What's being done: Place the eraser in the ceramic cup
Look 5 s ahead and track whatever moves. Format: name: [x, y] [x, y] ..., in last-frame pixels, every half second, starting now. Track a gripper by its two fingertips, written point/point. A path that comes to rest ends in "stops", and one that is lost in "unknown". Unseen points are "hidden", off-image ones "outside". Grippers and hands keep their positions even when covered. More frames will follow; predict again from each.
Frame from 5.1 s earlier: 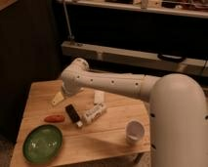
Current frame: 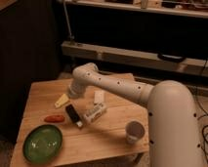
robot's right gripper: [79, 99]/[57, 109] [79, 100]/[58, 110] [79, 102]/[58, 111] [79, 102]/[58, 111] [79, 103]/[58, 111] [79, 103]/[58, 111] [77, 105]/[61, 111] [74, 107]/[64, 111] [72, 108]/[68, 110] [79, 104]/[64, 110] [77, 106]/[62, 116]

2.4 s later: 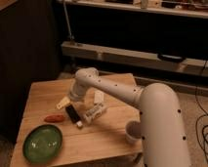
robot's right gripper: [79, 103]/[58, 111] [77, 105]/[60, 111] [75, 107]/[63, 111] [71, 108]/[67, 110] [78, 105]/[65, 110] [78, 106]/[63, 114] [78, 108]/[63, 120] [77, 109]/[62, 123] [75, 109]/[60, 122] [77, 109]/[62, 122] [80, 110]/[64, 122]

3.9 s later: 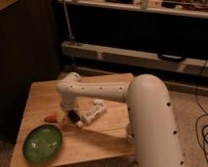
black eraser: [72, 114] [72, 114] [72, 114] [72, 114] [72, 113] [73, 111] [73, 109] [73, 105] [70, 101] [69, 99] [68, 97]
robot's right gripper: [75, 109]/[60, 123] [77, 109]/[61, 122] [80, 110]/[64, 122] [80, 110]/[64, 122] [80, 110]/[65, 121] [76, 113]/[70, 117] [74, 114]/[73, 115] [74, 108]/[73, 109] [71, 105]/[70, 106] [70, 99]/[64, 103] [68, 95]/[66, 97]

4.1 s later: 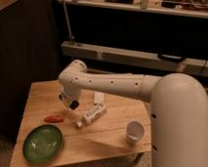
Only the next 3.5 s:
black eraser: [69, 101] [69, 99] [68, 97] [68, 95] [67, 93] [67, 91] [67, 89] [66, 87]
robot's right gripper: [70, 104]/[69, 105] [70, 98]/[65, 102] [67, 94]/[65, 96] [67, 91]/[65, 93] [67, 90]/[65, 92] [67, 87]/[65, 88] stops

